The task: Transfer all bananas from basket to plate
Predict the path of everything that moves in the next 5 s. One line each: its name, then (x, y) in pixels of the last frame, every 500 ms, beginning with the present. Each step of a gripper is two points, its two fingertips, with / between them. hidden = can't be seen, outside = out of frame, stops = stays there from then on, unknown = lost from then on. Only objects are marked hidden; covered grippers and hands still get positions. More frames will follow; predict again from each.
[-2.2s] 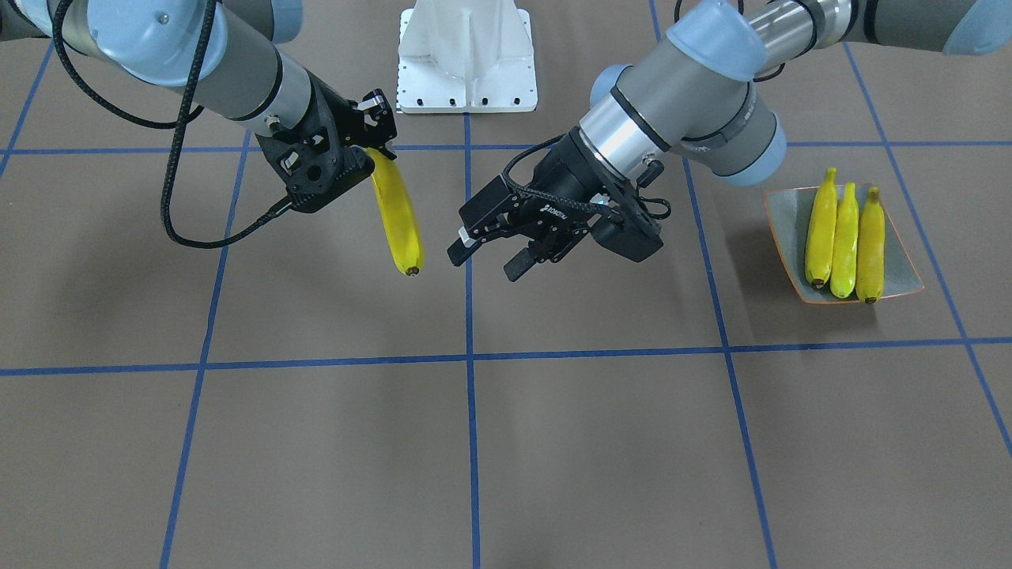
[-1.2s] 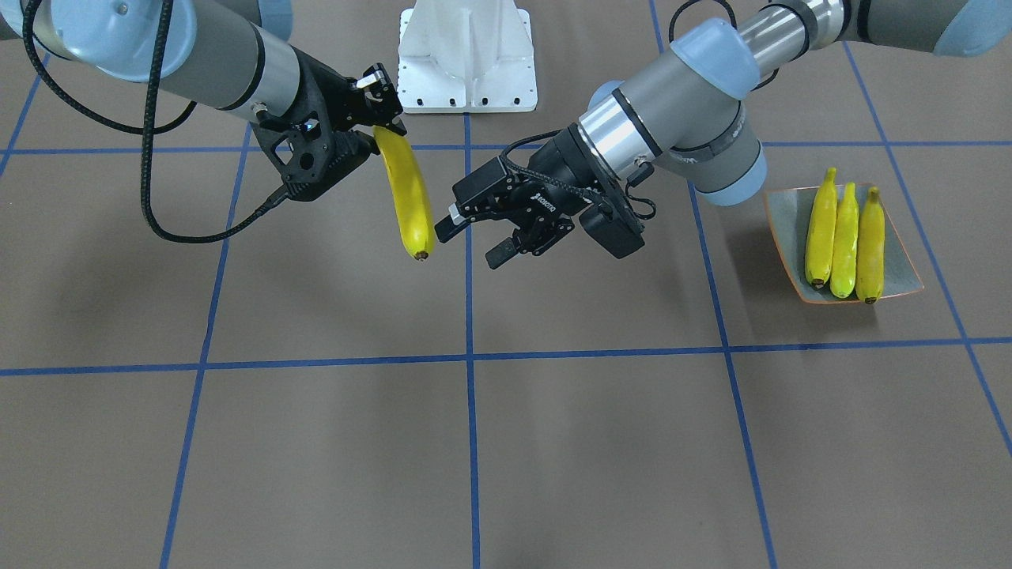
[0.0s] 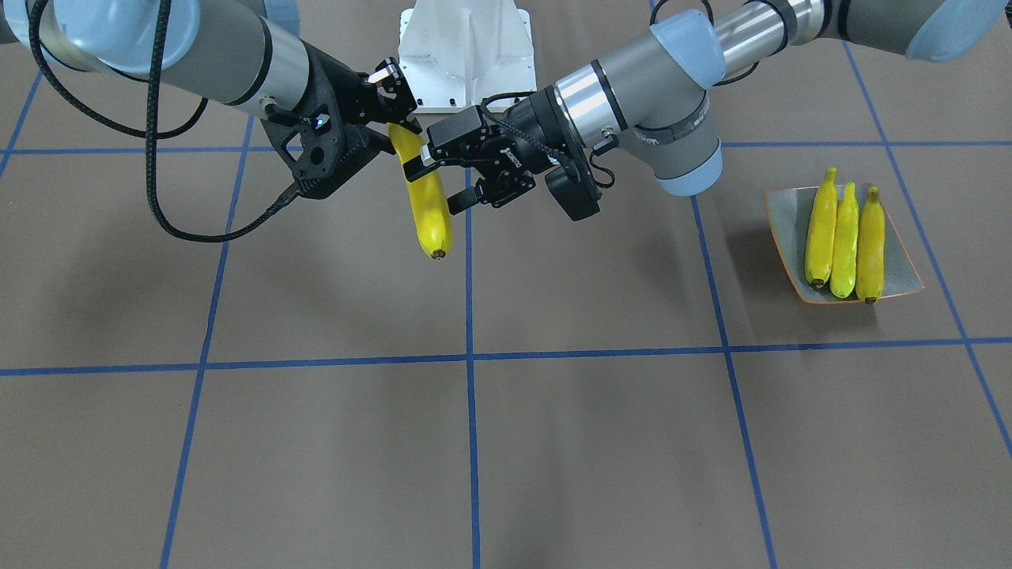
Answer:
yellow banana: (425, 190) (427, 193) (430, 186) (433, 179) (435, 173) (437, 170) (445, 167) (468, 165) (526, 170) (638, 183) (717, 183)
robot's left gripper: (449, 206)/(409, 174) (452, 206)/(413, 173) (465, 218)/(428, 187) (461, 218)/(424, 186) (457, 215)/(420, 182) (451, 210)/(415, 175) (436, 205)/(420, 189) (440, 205)/(424, 190) (517, 222)/(502, 208) (623, 234)/(609, 221) (720, 221)/(709, 209)
robot's right gripper: (419, 129)/(398, 147) (425, 132)/(404, 150) (432, 134)/(411, 151) (432, 121)/(412, 138) (432, 105)/(412, 123) (430, 100)/(411, 118) (431, 98)/(411, 117) (432, 84)/(383, 131) (387, 110)/(341, 154) (366, 134)/(319, 173) (365, 143)/(318, 181)

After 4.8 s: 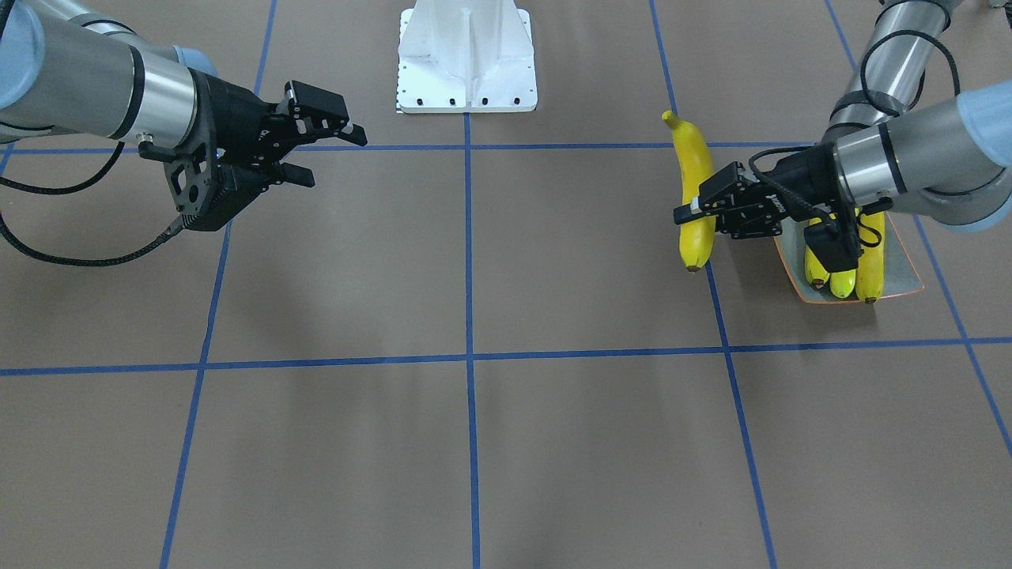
yellow banana: (694, 190) (740, 177) (786, 167) (835, 182) (879, 197) (900, 212) (916, 224) (919, 230) (922, 235) (915, 240) (902, 246)
robot's left gripper: (682, 230)/(669, 218) (745, 211)/(735, 200) (775, 199)/(765, 190) (820, 211)/(811, 204) (873, 228)/(864, 221) (892, 249)/(883, 242) (907, 255)/(899, 246) (910, 259)/(901, 249) (911, 268)/(902, 256) (905, 274)/(895, 263) (890, 277)/(880, 265)

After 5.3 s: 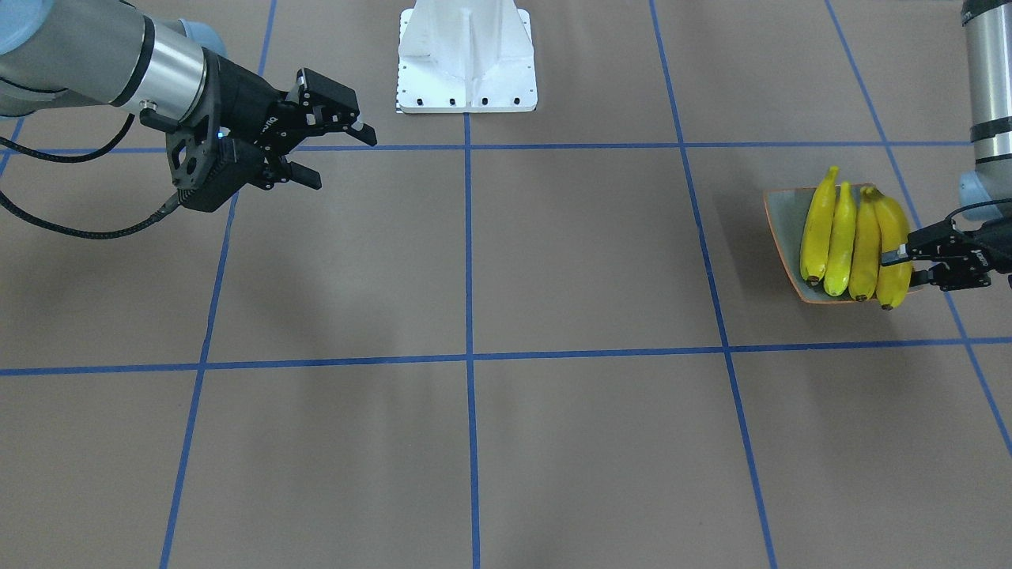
robot's left gripper: (891, 278)/(879, 264) (902, 283)/(879, 254) (915, 279)/(889, 245) (981, 299)/(943, 263) outside/(988, 305) outside outside outside outside outside/(1005, 209) outside/(1001, 207)
robot's right gripper: (374, 141)/(324, 182) (376, 134)/(326, 175) (351, 138)/(301, 177) (213, 204)/(162, 229) (60, 254)/outside outside outside outside outside outside outside

